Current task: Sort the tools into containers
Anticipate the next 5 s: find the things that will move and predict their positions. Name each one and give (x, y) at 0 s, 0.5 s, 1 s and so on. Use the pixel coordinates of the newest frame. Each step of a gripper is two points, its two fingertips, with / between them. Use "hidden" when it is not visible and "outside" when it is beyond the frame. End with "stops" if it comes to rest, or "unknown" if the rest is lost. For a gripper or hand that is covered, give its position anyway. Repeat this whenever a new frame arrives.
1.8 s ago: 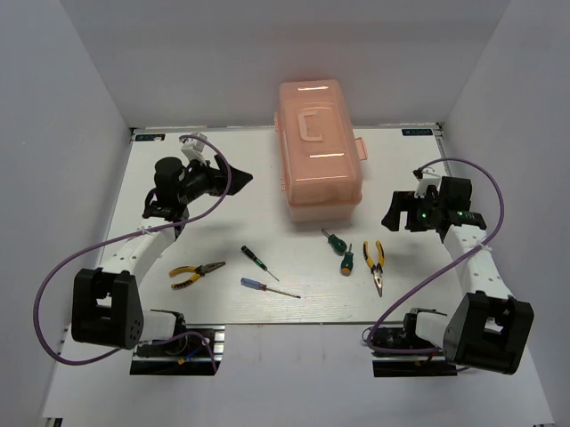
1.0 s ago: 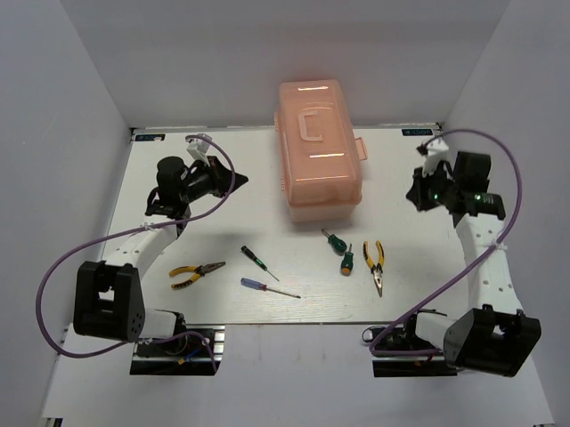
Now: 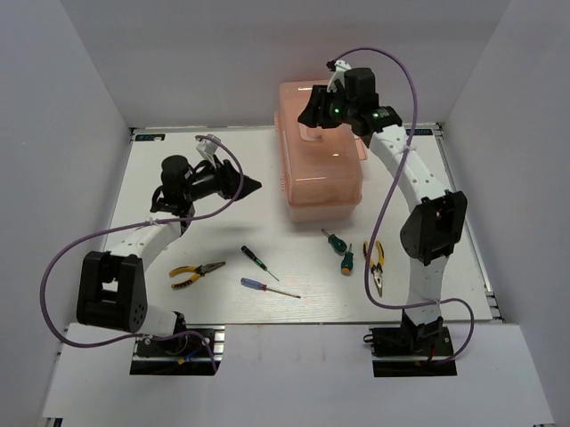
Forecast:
robot's left gripper: (250, 178)/(261, 184) (252, 170)/(263, 177) (260, 155)/(270, 162) (273, 139)/(282, 146) (290, 130)/(299, 135) (298, 126)/(311, 129) (305, 126)/(318, 128) (305, 124)/(317, 125) (308, 121)/(319, 120) stops
robot's right gripper: (300, 119)/(311, 119) (297, 126)/(310, 126) (296, 126)/(306, 129) (298, 125)/(306, 128) (300, 124)/(307, 127) (300, 123)/(307, 127) (304, 116)/(311, 121) (343, 109)/(352, 114) (365, 135)/(374, 141) (363, 143)/(372, 148) (360, 153)/(367, 158)

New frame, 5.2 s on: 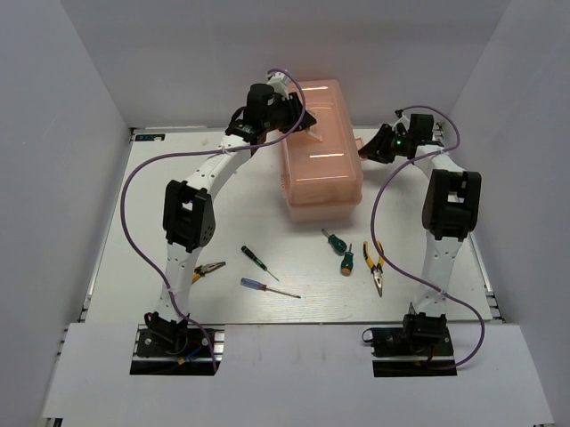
pink plastic toolbox: (319, 151) (319, 151) (319, 150) (315, 146) (305, 145) (298, 150) (294, 155) (293, 157) stops
robot's left gripper: (309, 122)/(315, 122) (308, 123)/(314, 121) (305, 122)/(310, 121) (289, 117)/(294, 116) (252, 123)/(258, 122) (217, 157)/(230, 154) (192, 159)/(208, 154) (185, 170)/(202, 163) (188, 170)/(205, 163) (213, 176)/(213, 176) (212, 230)/(225, 229)
robot's right gripper: (359, 152)/(363, 155) (360, 152)/(361, 153) (363, 152)/(363, 152) (364, 153)/(365, 154) (366, 155)/(367, 155) (376, 154)/(377, 155) (377, 155)/(378, 156) (379, 159)/(379, 159) (373, 159)/(385, 168) (401, 179)/(403, 179) (383, 249)/(389, 247)

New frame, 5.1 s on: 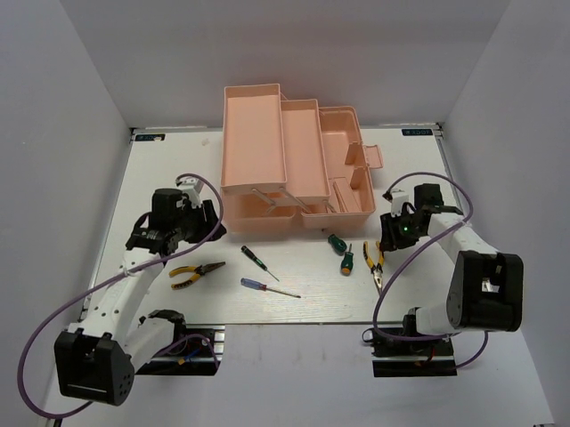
yellow pliers with shiny jaws: (375, 265) (379, 267) (382, 262) (373, 220) (352, 177) (331, 189) hidden hidden hidden hidden hidden
yellow pliers with dark jaws: (194, 273) (194, 273) (194, 273) (194, 273) (194, 273) (194, 273) (194, 273) (195, 265) (210, 226) (259, 169) (313, 136)
robot's left gripper: (211, 230)/(225, 230) (201, 236)/(222, 235) (197, 241)/(219, 239) (194, 248)/(213, 244) (187, 260)/(200, 254) (185, 273)/(199, 262) (192, 271)/(201, 262) (195, 265)/(197, 263) (205, 212)/(208, 210) (254, 166)/(256, 168) (321, 135)/(322, 137)
robot's right gripper: (381, 249)/(389, 246) (381, 249)/(385, 248) (384, 251)/(386, 250) (376, 194)/(378, 193) (364, 155)/(368, 155) (354, 163)/(370, 166) (360, 169)/(375, 171) (365, 174)/(381, 177) (381, 181)/(381, 181) (376, 186)/(381, 186) (373, 200)/(373, 200)

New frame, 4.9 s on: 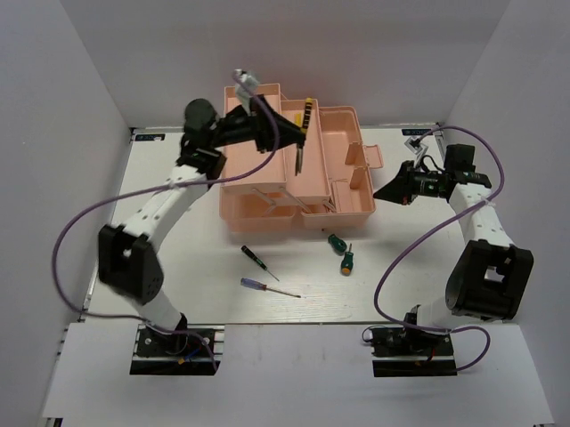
yellow pliers with dark jaws: (302, 133) (349, 147) (348, 151) (339, 184) (338, 189) stops
stubby green screwdriver with orange cap: (347, 262) (347, 262) (347, 262) (347, 262) (347, 262) (347, 262) (347, 262) (347, 262) hidden hidden (322, 181)
robot's left gripper: (305, 133)/(306, 135) (354, 142)/(354, 144) (353, 146)/(355, 147) (345, 153)/(354, 158) (351, 164)/(351, 164) (286, 228)/(298, 238) (281, 244)/(298, 255) (289, 241)/(311, 246) (317, 245)/(340, 247) (322, 249)/(345, 249) (320, 255)/(342, 254)
robot's right gripper: (374, 194)/(374, 194) (377, 206)/(377, 206) (385, 203)/(388, 202) (382, 204)/(396, 199) (371, 216)/(371, 216) (343, 262)/(352, 256) (342, 265)/(354, 259) (346, 264)/(355, 259) (355, 259)/(364, 253) (371, 242)/(382, 237) (338, 193)/(348, 189)

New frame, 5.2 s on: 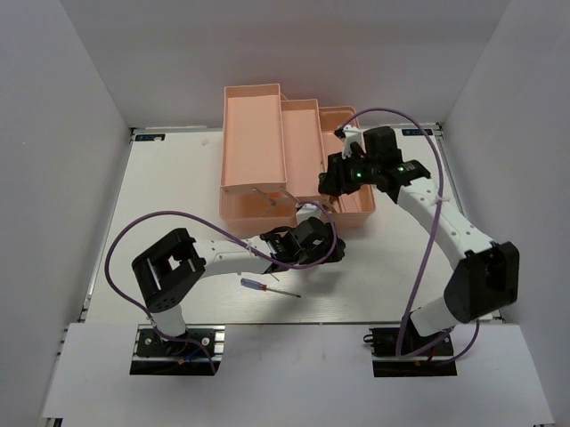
stubby green screwdriver with orange cap: (322, 181) (312, 183) stops
robot's left gripper: (321, 255)/(343, 253) (323, 255)/(345, 252) (326, 250)/(348, 245) (332, 247)/(350, 242) (334, 246)/(349, 242) (333, 249)/(344, 246) (314, 263)/(329, 259) (318, 260)/(338, 255) (329, 250)/(351, 244) (320, 246)/(341, 239) (319, 243)/(333, 239)
robot's right gripper: (320, 189)/(328, 185) (309, 183)/(323, 178) (340, 174)/(355, 170) (358, 183)/(373, 181) (365, 182)/(380, 182) (366, 183)/(381, 183) stops

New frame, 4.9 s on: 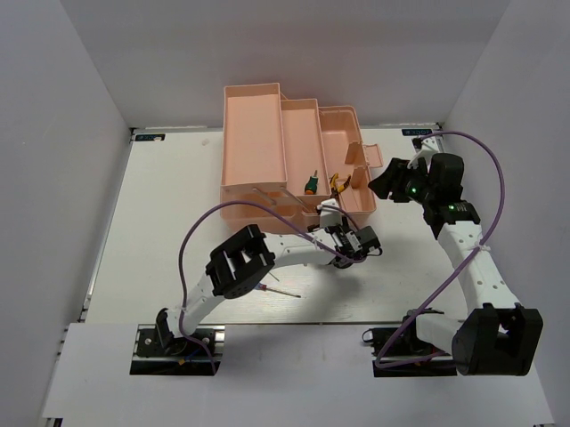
robot's left gripper: (319, 243)/(337, 238) (318, 246)/(331, 243) (321, 276)/(334, 277) (337, 235)/(351, 238) (315, 161)/(330, 162) (308, 159)/(320, 159) (303, 149)/(330, 152) (238, 187)/(257, 191) (196, 237)/(218, 231) (190, 246)/(212, 239) (213, 262)/(228, 258)
robot's right gripper: (370, 183)/(384, 184) (371, 183)/(385, 184) (377, 184)/(377, 184) (378, 184)/(378, 184) (367, 194)/(367, 194) (352, 212)/(364, 199) (343, 222)/(346, 215) (302, 254)/(302, 254) (259, 260)/(263, 255) (258, 268)/(263, 261) (262, 264)/(262, 264)

